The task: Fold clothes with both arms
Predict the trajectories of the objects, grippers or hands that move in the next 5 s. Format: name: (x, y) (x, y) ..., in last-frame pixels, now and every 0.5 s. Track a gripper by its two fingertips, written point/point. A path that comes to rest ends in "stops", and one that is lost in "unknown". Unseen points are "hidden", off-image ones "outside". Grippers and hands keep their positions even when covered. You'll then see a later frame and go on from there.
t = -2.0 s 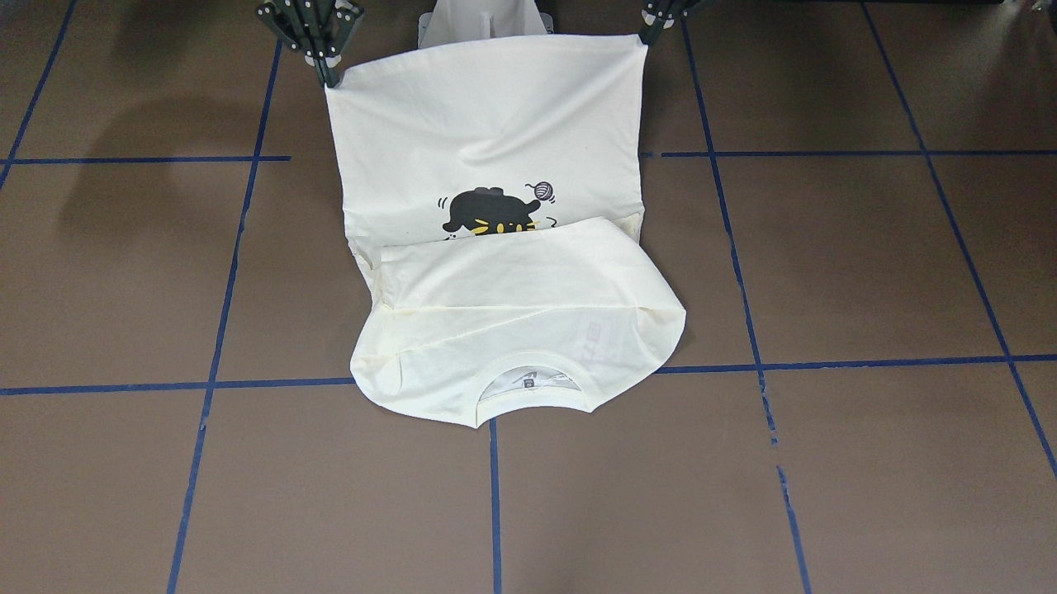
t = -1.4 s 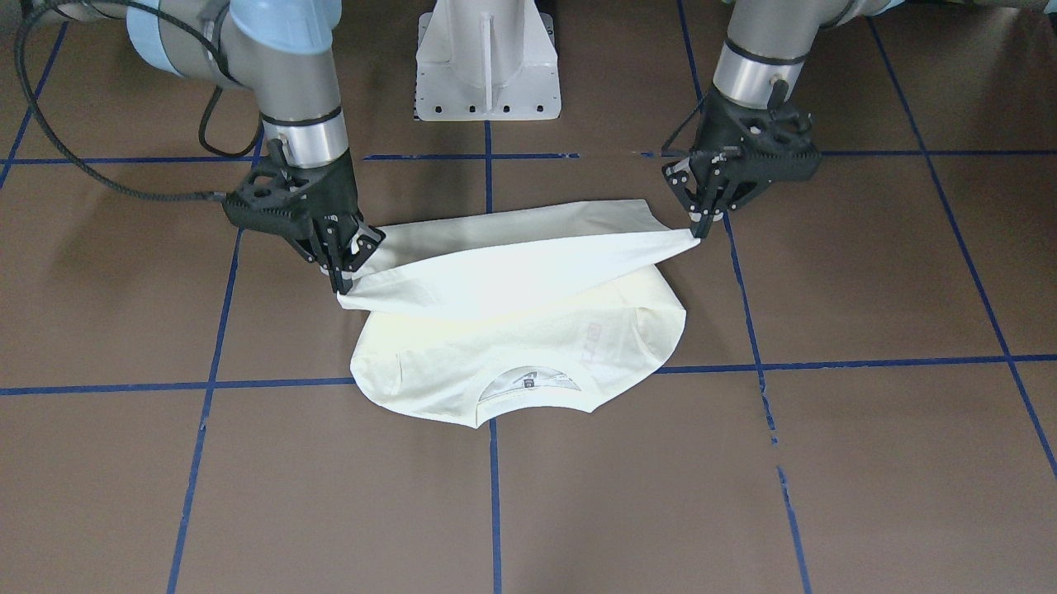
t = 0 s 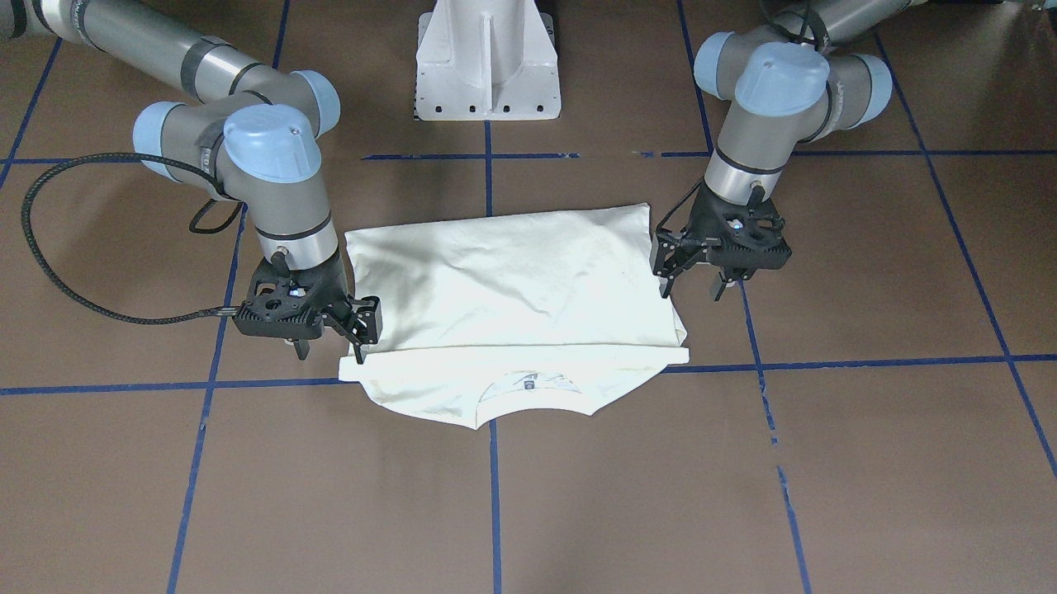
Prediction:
white t-shirt: (514, 309) (514, 309) (514, 309) (514, 309) (514, 309) (538, 320) (560, 337) (571, 366) (582, 395) (586, 408) (586, 408)
robot's left gripper: (708, 300)/(666, 297) (700, 232)/(647, 223) (666, 215)/(631, 212) (653, 215)/(622, 212) (638, 214)/(633, 213) (666, 233)/(665, 233) (736, 346)/(735, 346) (730, 483)/(729, 483) (771, 509)/(739, 507) (819, 477)/(749, 464) (819, 470)/(749, 457)
robot's right gripper: (359, 361)/(311, 357) (357, 356)/(289, 355) (356, 356)/(288, 356) (355, 356)/(288, 356) (354, 356)/(286, 355) (352, 356)/(285, 355) (350, 357)/(283, 355) (346, 348)/(278, 347) (360, 334)/(294, 333) (440, 316)/(387, 310) (462, 320)/(429, 314)

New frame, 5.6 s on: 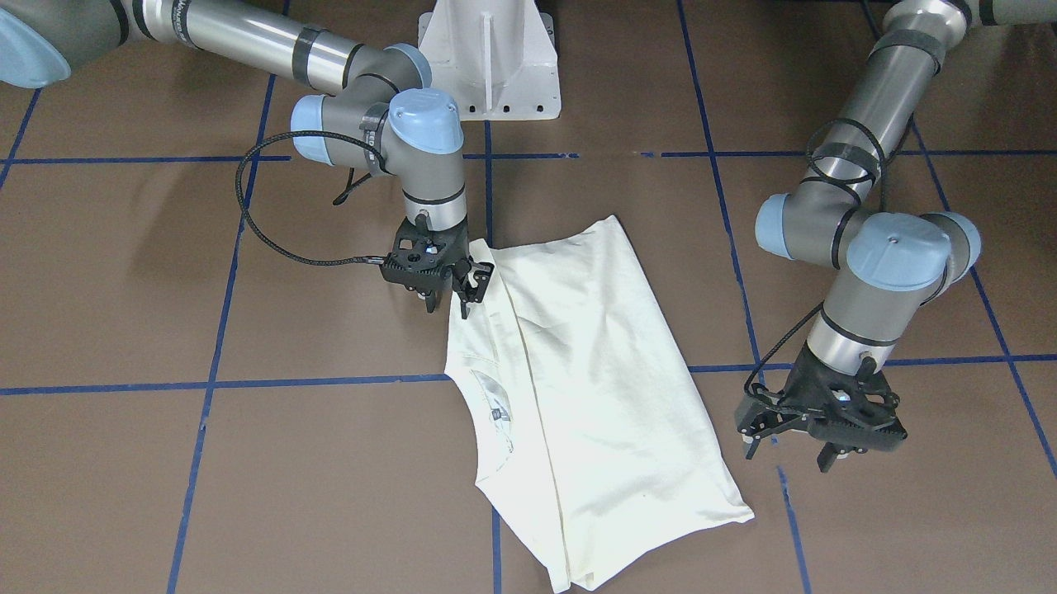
white t-shirt: (586, 408) (586, 408) (585, 408) (584, 407) (553, 382) (521, 358) (507, 346) stops
robot's right gripper: (465, 316)/(433, 311) (468, 310)/(439, 306) (458, 309)/(452, 308) (441, 314)/(440, 314) (405, 269)/(405, 269) (408, 231)/(402, 231) (432, 216)/(390, 221) (453, 193)/(403, 207) (453, 191)/(416, 203) (441, 194)/(440, 195) (419, 198)/(419, 198)

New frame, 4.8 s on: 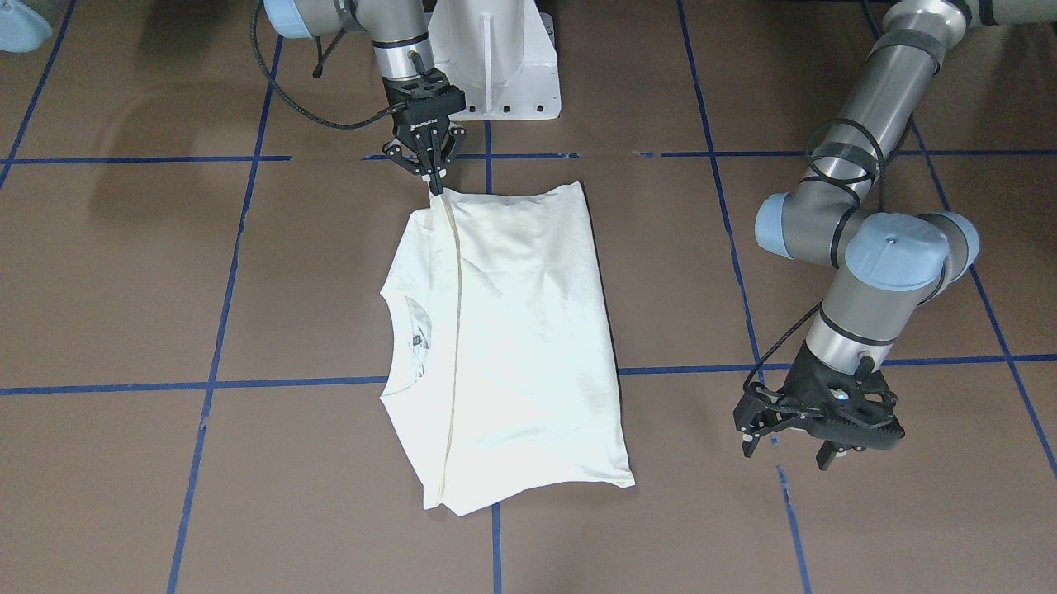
robot's left gripper: (816, 466)/(748, 453) (816, 466)/(747, 453) (814, 466)/(745, 453) (764, 435)/(700, 424) (668, 308)/(616, 300) (611, 213)/(570, 208) (582, 194)/(558, 197) (570, 190)/(545, 193) (569, 188)/(545, 191) (561, 184)/(544, 186) (553, 184)/(552, 184)
robot's right gripper: (437, 195)/(437, 195) (399, 200)/(399, 200) (405, 194)/(391, 196) (432, 185)/(379, 196) (433, 185)/(382, 197) (416, 202)/(366, 210) (410, 209)/(359, 215) (408, 210)/(357, 216) (407, 210)/(357, 216) (407, 210)/(357, 216) (404, 220)/(355, 222)

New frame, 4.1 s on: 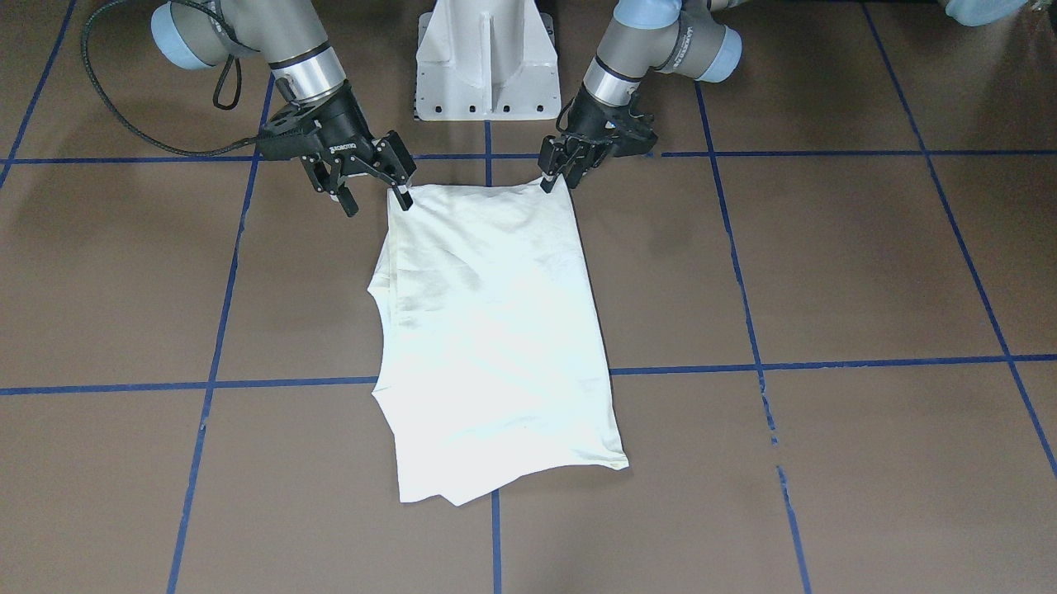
white t-shirt: (494, 337) (494, 337) (494, 337) (494, 337) (494, 337) (494, 337) (494, 337) (494, 337) (493, 332) (492, 318) (487, 285)
robot's left gripper: (568, 187)/(545, 191) (560, 183)/(544, 185) (553, 184)/(552, 184) (550, 183)/(550, 183) (550, 183)/(549, 183) (551, 183)/(550, 183) (552, 183)/(551, 183) (552, 183)/(551, 183) (550, 181)/(549, 181) (545, 137)/(544, 137) (555, 67)/(554, 67)
robot's right gripper: (407, 210)/(357, 216) (407, 211)/(357, 216) (404, 224)/(356, 225) (405, 246)/(367, 239) (403, 252)/(365, 242) (409, 244)/(374, 236) (411, 242)/(380, 235) (405, 238)/(392, 236) (399, 237)/(398, 237) (395, 205)/(393, 204) (387, 135)/(386, 135)

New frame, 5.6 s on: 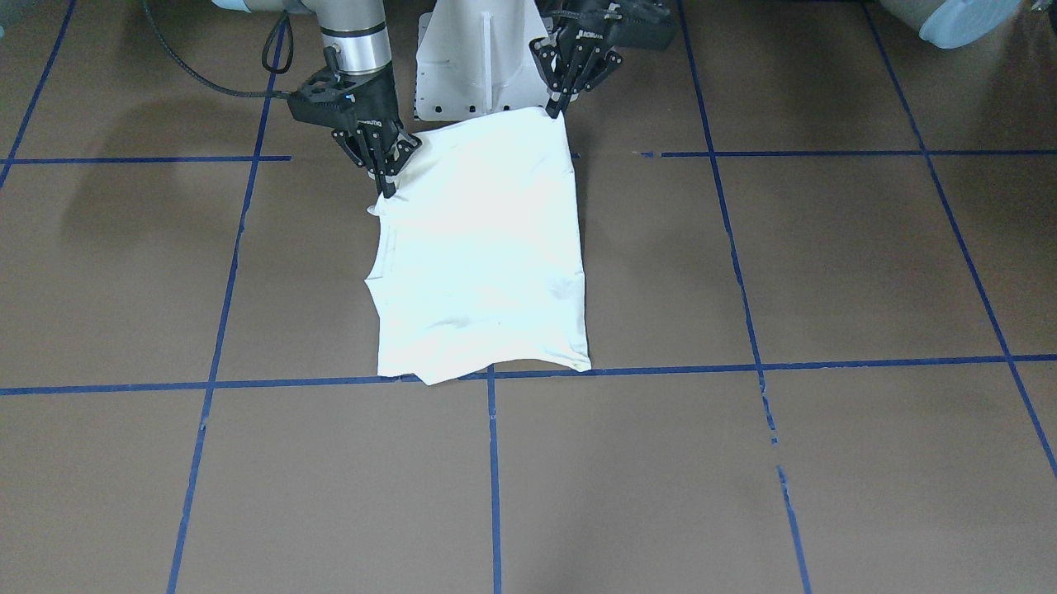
white t-shirt: (481, 248) (479, 272) (477, 297) (475, 309) stops
robot's left gripper: (554, 118)/(553, 118) (570, 201)/(569, 201) (571, 275)/(569, 275) (572, 313)/(571, 313) (575, 325)/(566, 326) (623, 335)/(571, 333) (651, 338)/(589, 332) stops
robot's right gripper: (389, 196)/(388, 196) (386, 256)/(385, 256) (389, 302)/(388, 302) (387, 312)/(385, 311) (391, 316)/(378, 311) (432, 295)/(375, 287) (466, 251)/(407, 250) (467, 248)/(411, 243) (472, 267)/(419, 259) (441, 310)/(386, 298) (408, 377)/(346, 361)

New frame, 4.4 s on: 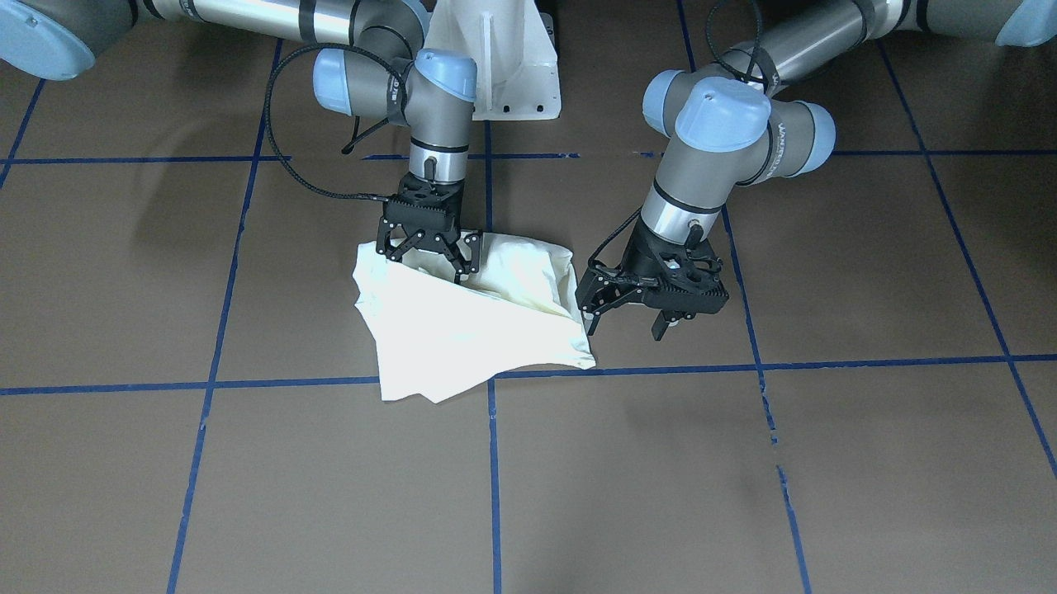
white t-shirt: (469, 309) (469, 309) (469, 309) (469, 309) (469, 309) (470, 309) (469, 313) (456, 323) stops
robot's left gripper: (652, 338)/(590, 332) (652, 337)/(590, 331) (652, 336)/(590, 330) (654, 336)/(592, 331) (653, 335)/(591, 330) (650, 333)/(590, 328) (652, 333)/(591, 328) (648, 332)/(588, 326) (613, 308)/(559, 284) (569, 265)/(528, 222) (556, 269)/(523, 222)
robot's right gripper: (453, 295)/(399, 284) (415, 356)/(355, 341) (423, 387)/(359, 376) (436, 345)/(383, 339) (418, 331)/(383, 328) (395, 338)/(392, 337) (371, 375)/(369, 375) (396, 402)/(360, 398) (372, 411)/(298, 419) (331, 409)/(254, 426) (324, 406)/(246, 423)

